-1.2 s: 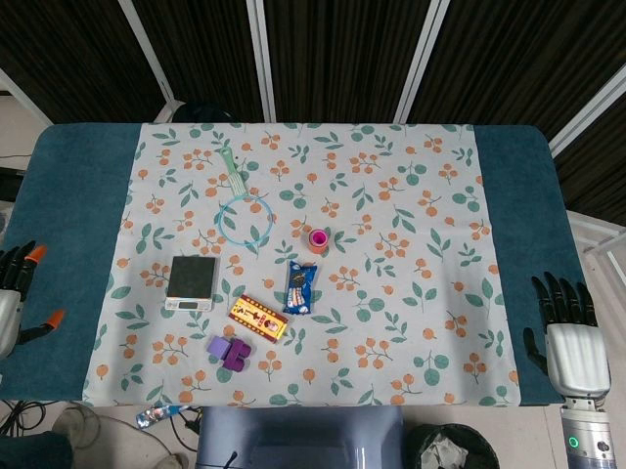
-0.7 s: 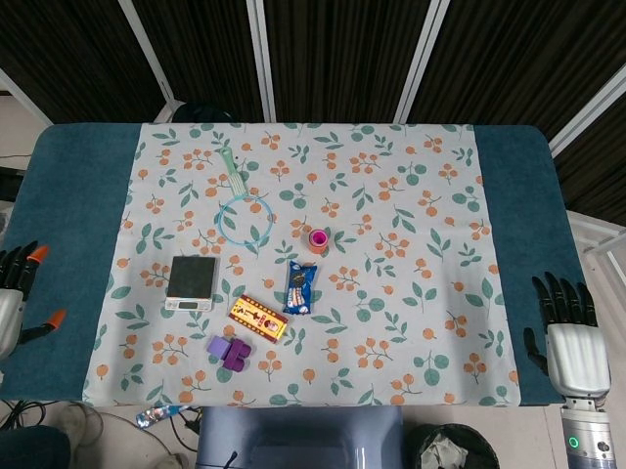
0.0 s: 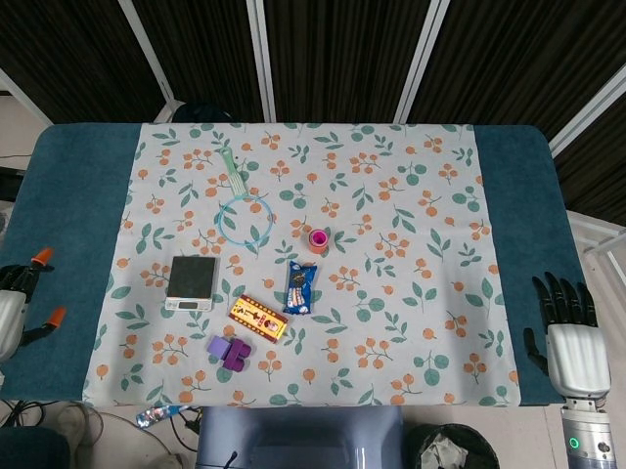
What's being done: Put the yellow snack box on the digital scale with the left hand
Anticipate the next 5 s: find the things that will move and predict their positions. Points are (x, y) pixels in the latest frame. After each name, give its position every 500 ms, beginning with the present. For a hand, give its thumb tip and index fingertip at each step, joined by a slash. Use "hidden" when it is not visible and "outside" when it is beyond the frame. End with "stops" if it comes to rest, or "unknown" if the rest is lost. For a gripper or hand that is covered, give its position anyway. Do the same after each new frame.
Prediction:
left robot hand: (63, 309)/(50, 249) (88, 322)/(101, 277) (117, 331)/(138, 294) (141, 336)/(166, 305) (146, 337)/(171, 304) (146, 334)/(169, 302) (146, 334)/(170, 302) (146, 333)/(170, 301) (146, 333)/(171, 302) (146, 328)/(170, 295) (154, 329)/(180, 283)
right robot hand: (527, 329)/(534, 278) (525, 329)/(532, 278) (529, 328)/(536, 277) (532, 327)/(541, 276) (534, 327)/(544, 276) stops

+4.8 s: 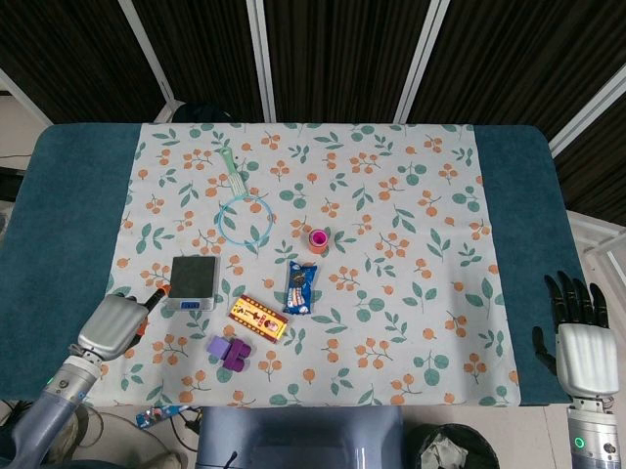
yellow snack box: (258, 319) (258, 319) (258, 319) (258, 319) (258, 319) (258, 319) (256, 308) (211, 275) (194, 277) (188, 276) (188, 274)
left robot hand: (146, 321)/(168, 286) (167, 340)/(197, 278) (205, 338)/(246, 282) (234, 342)/(273, 288) (249, 343)/(286, 294) (250, 334)/(286, 295) (246, 324)/(278, 286) (206, 295)/(226, 250) (190, 297)/(207, 251) (182, 299)/(201, 249) (179, 302)/(195, 237)

